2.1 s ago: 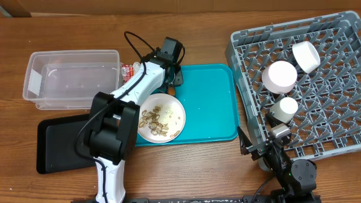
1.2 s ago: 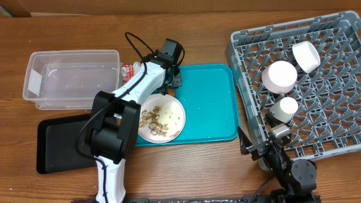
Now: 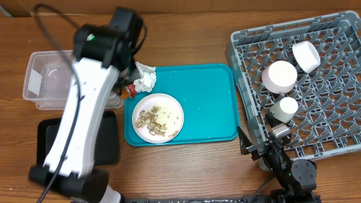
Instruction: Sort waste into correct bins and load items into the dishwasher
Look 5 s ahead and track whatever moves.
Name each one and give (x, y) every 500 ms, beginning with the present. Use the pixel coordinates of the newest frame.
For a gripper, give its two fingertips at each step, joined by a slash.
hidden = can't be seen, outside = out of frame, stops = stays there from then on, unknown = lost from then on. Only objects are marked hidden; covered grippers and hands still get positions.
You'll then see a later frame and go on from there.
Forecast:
orange carrot: (122, 92) (106, 121) (90, 149) (89, 142) (89, 142) (89, 142) (89, 142) (89, 142) (89, 142) (89, 142) hidden
crumpled white napkin: (144, 77) (144, 77) (144, 77) (144, 77) (144, 78) (144, 78) (126, 80) (108, 82) (94, 84) stops
red wrapper: (129, 80) (129, 80) (129, 80) (129, 80) (129, 80) (129, 80) (131, 83) (134, 86) (136, 89) (131, 87) (111, 78)
robot's left gripper: (114, 84)/(119, 83) (75, 146)/(78, 142) (71, 142)/(81, 123) (127, 75)/(151, 72) (144, 81)/(162, 82) (156, 72)/(156, 72) (114, 61)/(114, 61) (111, 60)/(130, 55) (133, 78)/(147, 78) (136, 72)/(136, 72) (84, 73)/(101, 65)

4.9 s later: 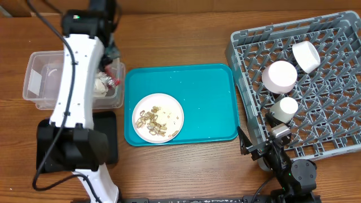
red wrapper: (111, 78) hidden hidden (101, 90) (101, 90) (101, 90) (101, 90) hidden hidden (101, 90) (101, 90)
pale pink plate: (158, 118) (158, 118) (158, 118) (158, 117) (158, 110) (152, 107) (129, 100) (95, 112) (87, 120) (80, 126) (79, 127)
robot's left gripper: (95, 66)/(99, 64) (117, 70)/(136, 65) (171, 97)/(186, 99) (177, 110)/(185, 110) (182, 110)/(182, 110) (182, 107)/(182, 107) (153, 93)/(153, 93) (118, 99)/(118, 99) (105, 115)/(105, 114) (92, 118)/(92, 118) (89, 126)/(89, 126)

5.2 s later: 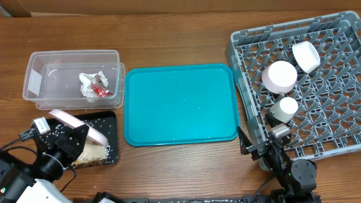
pale pink plate: (78, 127) (115, 106) (180, 70) (242, 49) (248, 62) (248, 69) stops
robot's left gripper: (87, 126)/(87, 126) (96, 122)/(97, 122) (146, 56)/(146, 56) (244, 56)/(244, 56) (255, 57)/(255, 57) (223, 74)/(242, 65) (123, 82)/(158, 83) (84, 113)/(125, 117) (78, 101)/(120, 114) (106, 117)/(138, 130) (119, 120)/(147, 133)

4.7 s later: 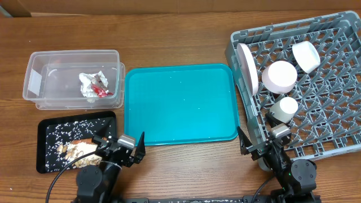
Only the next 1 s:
robot's left gripper: (112, 120)/(142, 132) (119, 120)/(147, 133) (119, 120)/(147, 133)

